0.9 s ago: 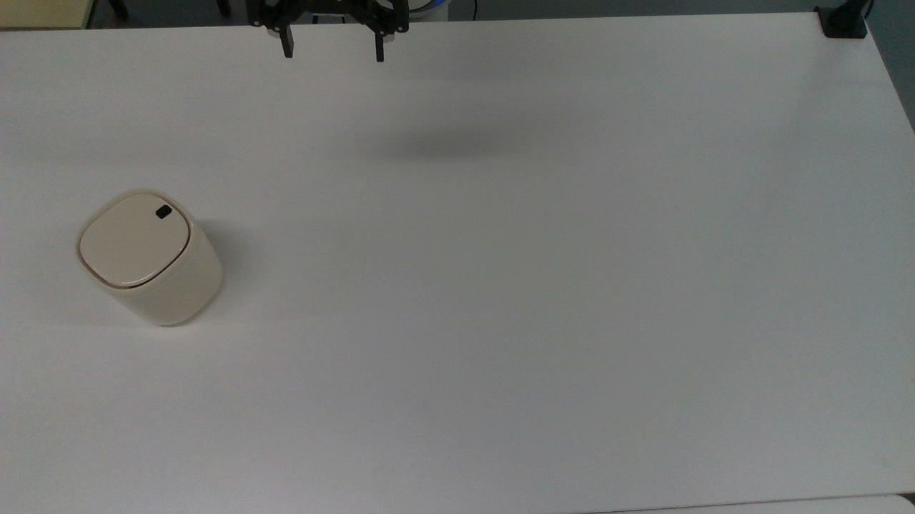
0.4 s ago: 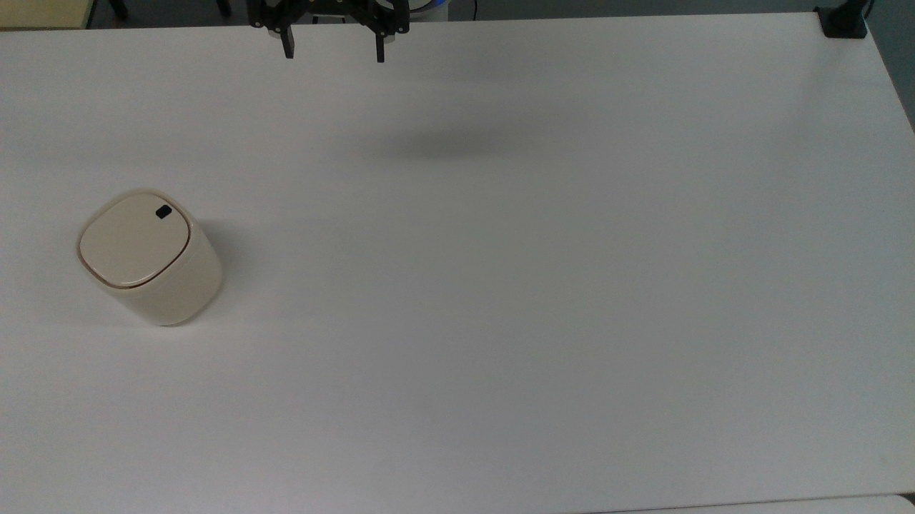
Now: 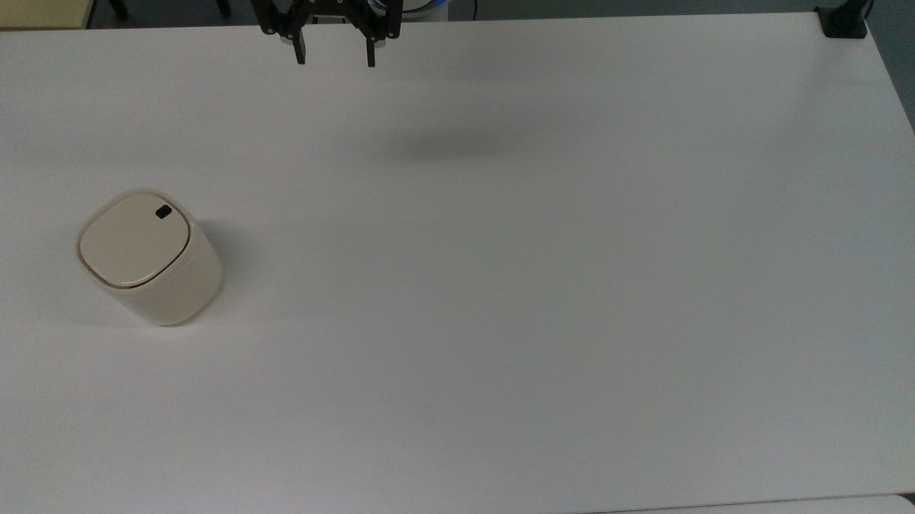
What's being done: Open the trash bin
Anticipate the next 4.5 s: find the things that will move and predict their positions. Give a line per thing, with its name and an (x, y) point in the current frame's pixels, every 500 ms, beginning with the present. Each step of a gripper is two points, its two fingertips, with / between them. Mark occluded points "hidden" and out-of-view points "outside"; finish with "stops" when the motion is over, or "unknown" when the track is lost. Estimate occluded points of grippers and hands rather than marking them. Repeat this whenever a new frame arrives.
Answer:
gripper: (305, 59)/(369, 61) (337, 68)/(340, 68) (299, 93)/(300, 93) (166, 160)/(168, 161) (151, 198)/(153, 199) (162, 211)/(164, 212) (159, 210)/(161, 211) (232, 164)/(234, 165) (337, 95)/(342, 95) (330, 79)/(376, 82)

